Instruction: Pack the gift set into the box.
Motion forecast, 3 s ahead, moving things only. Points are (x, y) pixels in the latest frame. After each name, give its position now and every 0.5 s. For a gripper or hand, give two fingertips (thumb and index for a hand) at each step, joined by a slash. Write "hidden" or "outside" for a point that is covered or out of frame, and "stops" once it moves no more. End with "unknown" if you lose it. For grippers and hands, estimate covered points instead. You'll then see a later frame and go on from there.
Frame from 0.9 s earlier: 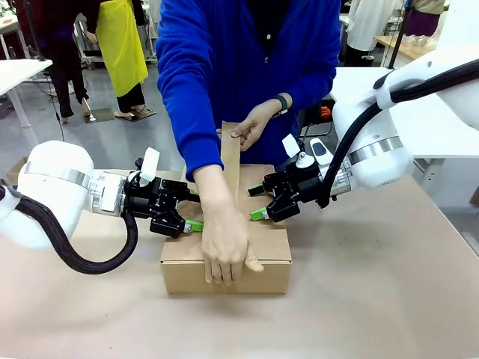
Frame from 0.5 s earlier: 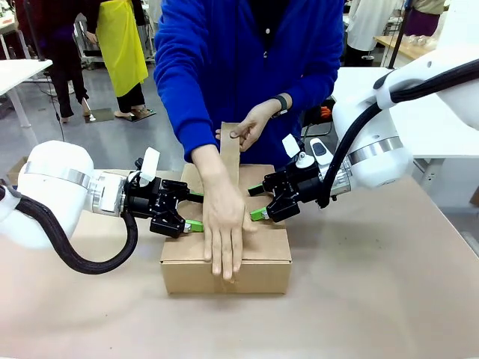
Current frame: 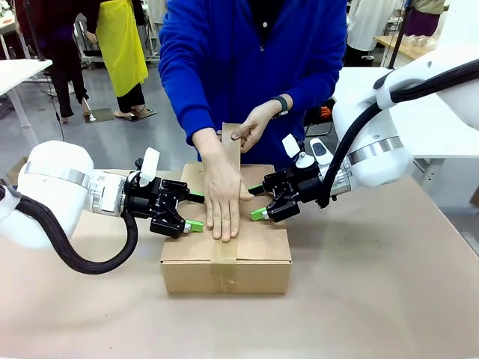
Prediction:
brown packing tape strip: (228, 209) (228, 210) (228, 215) (228, 219) stops
hand on the left: (252, 198)/(234, 236) (255, 170)/(237, 207) (255, 165)/(238, 195) (253, 154)/(242, 182) (236, 152)/(230, 176) (212, 161)/(208, 178) (188, 170)/(185, 180)
hand on the right: (233, 137)/(218, 133) (232, 139)/(223, 138) (239, 149)/(233, 152) (239, 149)/(240, 160) (245, 150)/(249, 166) (257, 160)/(262, 174) (270, 169)/(275, 181)
robot's left gripper: (205, 229)/(208, 201) (205, 229)/(208, 201) (205, 229)/(208, 201) (205, 229)/(208, 201) (205, 229)/(208, 201) (205, 229)/(208, 201) (155, 198)/(160, 167)
robot's right gripper: (249, 195)/(250, 215) (249, 195)/(250, 216) (249, 195)/(250, 216) (249, 195)/(250, 216) (249, 195)/(250, 216) (249, 195)/(250, 216) (289, 163)/(289, 186)

